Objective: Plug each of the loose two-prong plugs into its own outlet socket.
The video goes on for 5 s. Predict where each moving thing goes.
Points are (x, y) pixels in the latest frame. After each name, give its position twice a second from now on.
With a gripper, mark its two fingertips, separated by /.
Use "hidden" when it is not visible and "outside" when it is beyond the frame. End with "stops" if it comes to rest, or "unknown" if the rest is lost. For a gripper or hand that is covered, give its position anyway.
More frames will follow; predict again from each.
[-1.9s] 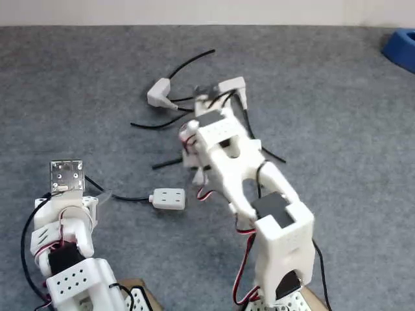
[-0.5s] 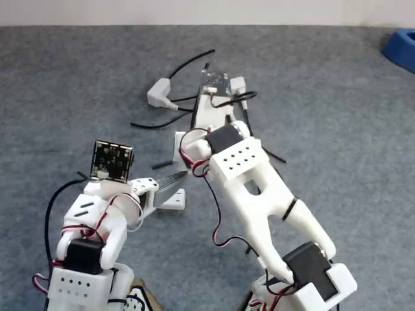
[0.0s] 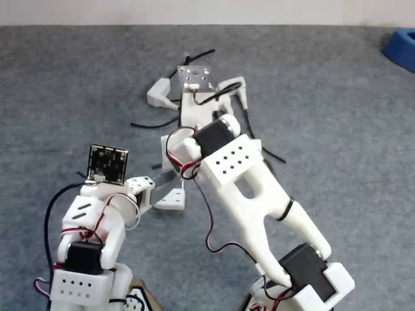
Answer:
white two-prong plug with black cord: (189, 139) (193, 141) (193, 141) hidden hidden hidden hidden (170, 184) hidden hidden (176, 185)
left gripper: (113, 176)/(178, 171) (121, 178)/(187, 175) (123, 178)/(189, 177) (100, 176)/(165, 168) (62, 172)/(123, 152) (16, 193)/(67, 158) (6, 191)/(70, 171) (10, 178)/(73, 170) (25, 177)/(84, 180) (36, 177)/(92, 189) (36, 180)/(91, 199)
right gripper: (182, 143)/(198, 143) (185, 144)/(201, 143) (185, 144)/(201, 142) (184, 147)/(200, 145) (182, 154)/(198, 150) (185, 156)/(201, 152) (184, 163)/(199, 157) (165, 191)/(177, 179) (180, 184)/(193, 175) (186, 180)/(201, 173) (171, 192)/(183, 180)

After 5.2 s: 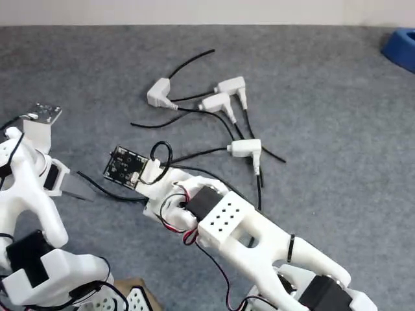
white outlet socket with black cord: (167, 198) (167, 198) (169, 196) (169, 196) (169, 196) (169, 196) (173, 199) (176, 202) (182, 213) (180, 210) (187, 219)
white two-prong plug with black cord: (169, 193) (172, 196) (226, 172) (224, 183) (225, 182) (228, 181) (232, 182) (237, 182) (275, 184) (288, 185) (292, 186)
left gripper: (38, 181)/(93, 201) (38, 181)/(93, 201) (75, 172)/(123, 196) (133, 167)/(132, 209) (157, 180)/(161, 211) (163, 187)/(168, 215) (167, 190)/(172, 218) (172, 193)/(177, 220) (178, 202)/(183, 228) (176, 199)/(183, 224) (184, 207)/(189, 233)
right gripper: (165, 201)/(173, 187) (171, 204)/(176, 189) (217, 174)/(234, 171) (215, 185)/(231, 181) (216, 185)/(233, 181) (219, 185)/(235, 180) (223, 185)/(240, 181) (228, 185)/(245, 181) (266, 185)/(283, 185) (279, 185)/(295, 187) (283, 186)/(300, 188)

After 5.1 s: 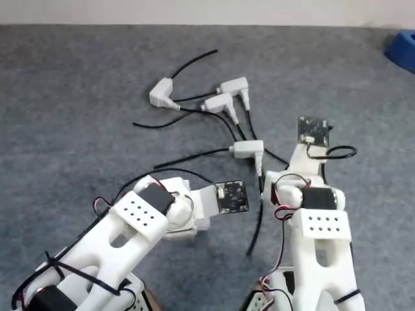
white two-prong plug with black cord: (293, 186) (268, 185) (228, 195) (201, 211) (198, 218) (200, 219) (200, 220) (200, 220) (199, 220) (198, 220) (222, 176)
left gripper: (185, 210)/(191, 236) (124, 178)/(135, 191) (65, 189)/(78, 196) (36, 212)/(48, 217) (30, 219)/(42, 225) (26, 222)/(38, 227) (14, 223)/(25, 226) (0, 222)/(6, 223) (0, 222)/(8, 223) (0, 222)/(11, 224) (31, 209)/(44, 214)
right gripper: (284, 186)/(301, 188) (259, 186)/(276, 186) (221, 201)/(235, 192) (197, 219)/(205, 204) (196, 227)/(200, 211) (199, 228)/(202, 211) (198, 228)/(202, 212) (198, 228)/(202, 212) (197, 228)/(201, 212) (196, 229)/(200, 213) (214, 181)/(230, 174)

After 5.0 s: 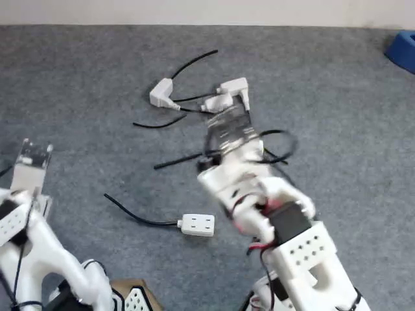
white two-prong plug with black cord: (222, 176) (233, 126) (227, 97) (224, 117) (221, 137) (220, 144) hidden (204, 219) (226, 204) (220, 206) (211, 221)
left gripper: (31, 209)/(44, 214) (101, 141)/(165, 144) (135, 144)/(201, 162) (135, 142)/(200, 159) (135, 140)/(199, 156) (89, 132)/(153, 137) (44, 137)/(108, 132) (29, 148)/(91, 141) (30, 149)/(93, 143) (30, 149)/(93, 143) (32, 151)/(92, 148)
right gripper: (214, 181)/(230, 174) (224, 130)/(242, 128) (218, 100)/(235, 100) (215, 121)/(232, 119) (212, 141)/(230, 138) (208, 160)/(224, 154) (202, 192)/(215, 182) (200, 227)/(207, 212) (219, 209)/(233, 201) (213, 212)/(227, 201) (210, 229)/(213, 213)

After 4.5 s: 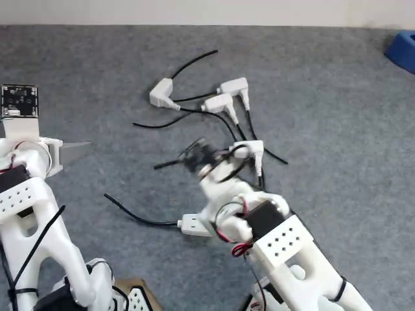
white outlet socket with black cord: (195, 225) (195, 225) (195, 225) (195, 225) (195, 222) (195, 217) (195, 211) (194, 207) stops
white two-prong plug with black cord: (220, 206) (211, 221) (207, 226) (205, 228) (206, 224) (210, 216) (212, 205) (213, 190) (220, 183) (225, 178) (230, 177)
left gripper: (30, 149)/(93, 143) (32, 151)/(92, 148) (34, 152)/(93, 150) (35, 153)/(95, 152) (34, 154)/(94, 153) (32, 155)/(92, 153) (31, 156)/(90, 154) (32, 158)/(91, 158) (34, 159)/(93, 160) (35, 159)/(94, 159) (40, 159)/(97, 161)
right gripper: (213, 212)/(227, 201) (210, 229)/(213, 213) (206, 234)/(209, 218) (203, 237)/(206, 221) (204, 232)/(208, 217) (207, 224)/(213, 208) (209, 213)/(216, 198) (208, 197)/(218, 185) (213, 187)/(227, 180) (217, 180)/(234, 178) (222, 178)/(238, 177)

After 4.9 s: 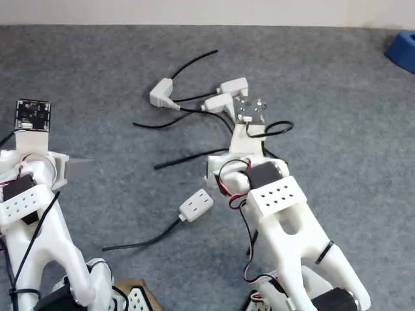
white outlet socket with black cord: (194, 207) (192, 208) (191, 209) (190, 210) (190, 210) (191, 207) (194, 194) (197, 181) stops
white two-prong plug with black cord: (232, 176) (222, 183) (211, 190) (214, 196) (238, 200) (257, 203) (257, 203) (257, 203) (247, 181) (231, 161) (226, 158)
left gripper: (38, 159)/(95, 160) (49, 160)/(105, 165) (61, 161)/(115, 170) (89, 168)/(137, 183) (140, 185)/(178, 209) (182, 195)/(210, 227) (186, 183)/(211, 213) (190, 171)/(212, 199) (120, 141)/(144, 150) (94, 135)/(122, 137) (89, 135)/(118, 137)
right gripper: (224, 176)/(241, 176) (213, 184)/(230, 182) (203, 193)/(220, 189) (206, 199)/(223, 194) (230, 203)/(246, 198) (248, 205)/(265, 201) (248, 205)/(265, 201) (248, 205)/(265, 201) (238, 182)/(256, 181) (222, 161)/(239, 163) (218, 159)/(235, 160)

